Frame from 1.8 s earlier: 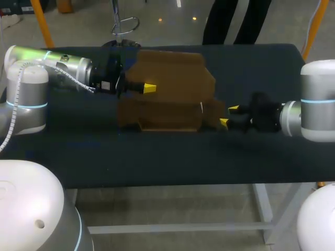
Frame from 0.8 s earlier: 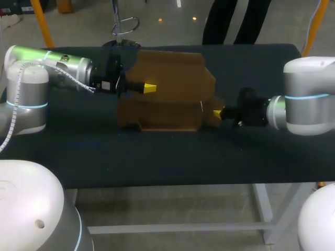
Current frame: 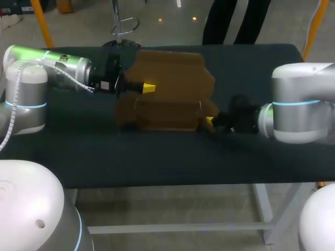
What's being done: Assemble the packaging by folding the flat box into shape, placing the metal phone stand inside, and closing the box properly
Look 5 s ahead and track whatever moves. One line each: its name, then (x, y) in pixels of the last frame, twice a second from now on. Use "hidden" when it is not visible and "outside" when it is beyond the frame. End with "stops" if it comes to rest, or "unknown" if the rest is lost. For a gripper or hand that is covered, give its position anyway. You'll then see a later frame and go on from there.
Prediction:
robot's right gripper: (212, 117) (210, 121) (209, 120) (207, 120) (203, 119) (201, 120) (202, 125) (206, 133) (218, 138) (226, 136) (227, 134)

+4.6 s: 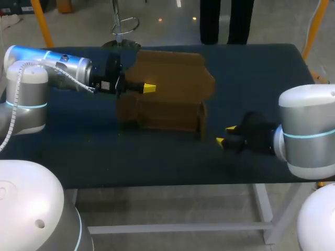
robot's right gripper: (227, 136) (226, 134) (225, 133) (223, 130) (219, 127) (212, 127) (203, 126) (195, 126) (201, 132) (214, 134) (221, 130)

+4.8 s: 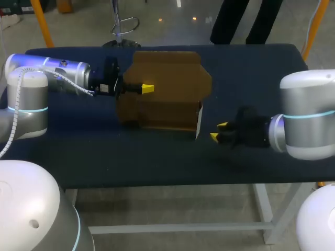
robot's right gripper: (219, 131) (221, 130) (219, 127) (215, 120) (208, 119) (204, 118) (201, 116) (199, 117) (198, 116) (197, 115) (196, 112)

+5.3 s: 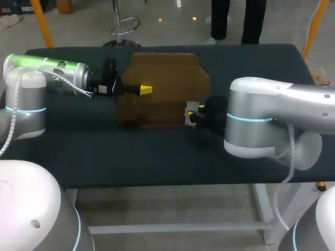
brown cardboard box: (163, 90) (163, 90) (162, 90) (162, 90) (162, 90) (170, 93) (182, 101) (187, 94) (188, 87) (187, 79) (183, 73)
robot's left gripper: (148, 89) (148, 89) (148, 89) (147, 89) (142, 78) (135, 76) (126, 76) (114, 79) (109, 79) stops
robot's right gripper: (196, 111) (197, 110) (196, 110) (195, 108) (194, 108) (199, 108) (204, 107) (204, 105) (203, 104) (205, 102) (206, 103)

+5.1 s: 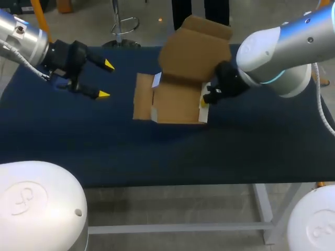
brown cardboard box: (182, 72) (179, 70) (178, 74) (172, 85) (171, 91) (170, 97) (169, 102) (167, 103) (166, 103) (164, 104) (164, 106)
robot's left gripper: (106, 81) (104, 82) (102, 85) (102, 89) (103, 88) (106, 94) stops
robot's right gripper: (206, 104) (206, 105) (207, 110) (207, 117) (206, 122) (206, 123) (204, 125) (204, 127) (203, 127) (201, 125) (199, 124)

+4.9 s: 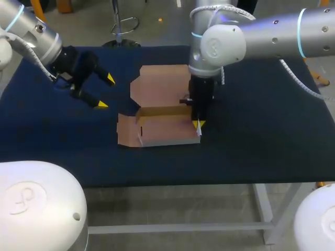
robot's right gripper: (200, 125) (200, 125) (200, 126) (202, 129) (205, 128) (200, 127) stops

